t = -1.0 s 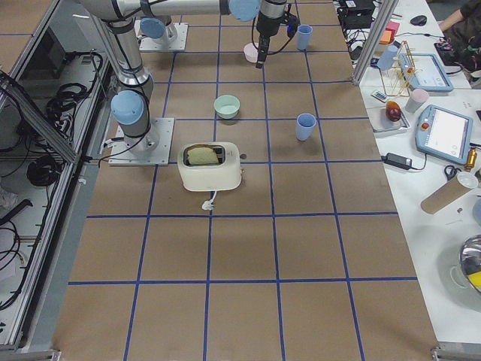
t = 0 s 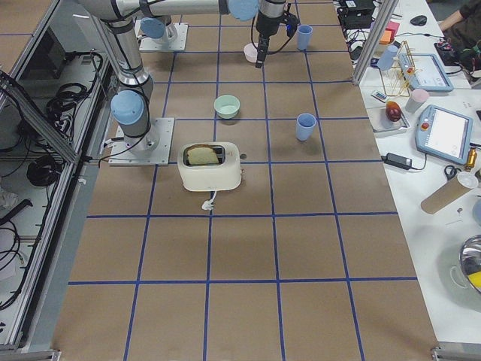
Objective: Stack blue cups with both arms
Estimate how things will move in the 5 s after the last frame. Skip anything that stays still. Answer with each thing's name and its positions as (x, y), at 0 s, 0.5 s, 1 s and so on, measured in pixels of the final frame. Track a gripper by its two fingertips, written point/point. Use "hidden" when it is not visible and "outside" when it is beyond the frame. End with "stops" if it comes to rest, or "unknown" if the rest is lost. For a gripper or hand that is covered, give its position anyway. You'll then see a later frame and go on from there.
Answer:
blue cup: (304, 37) (304, 37) (304, 37) (303, 36) hidden hidden (281, 74) stops
blue cup: (305, 126) (305, 126) (305, 126) (305, 126) (305, 126) (305, 126) (305, 126) (305, 126) (306, 126) (301, 108) (292, 77)
left gripper: (259, 68)/(259, 62) (261, 70)/(262, 63) (263, 71)/(264, 65) (281, 83)/(281, 76) (301, 107)/(301, 100) (309, 123)/(308, 116) (312, 132)/(311, 124) (312, 134)/(311, 127) (310, 132)/(310, 127) (302, 112)/(302, 108) (290, 79)/(290, 76)
right gripper: outside outside (308, 33)/(308, 28) (306, 34)/(306, 30) (302, 41)/(302, 37) (294, 52)/(294, 48) (289, 60)/(289, 55) outside outside outside outside

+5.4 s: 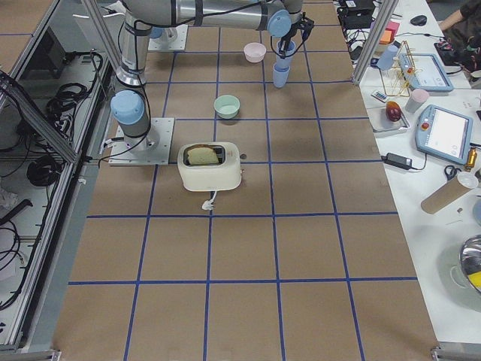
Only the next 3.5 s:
blue cup: (285, 54) (283, 56) (281, 62) (281, 67) stops
left gripper: (282, 55)/(282, 52) (280, 57)/(280, 54) (282, 60)/(282, 56) (281, 63)/(282, 58) (272, 66)/(273, 60) (264, 68)/(264, 61) (258, 68)/(258, 61) (253, 67)/(253, 61)

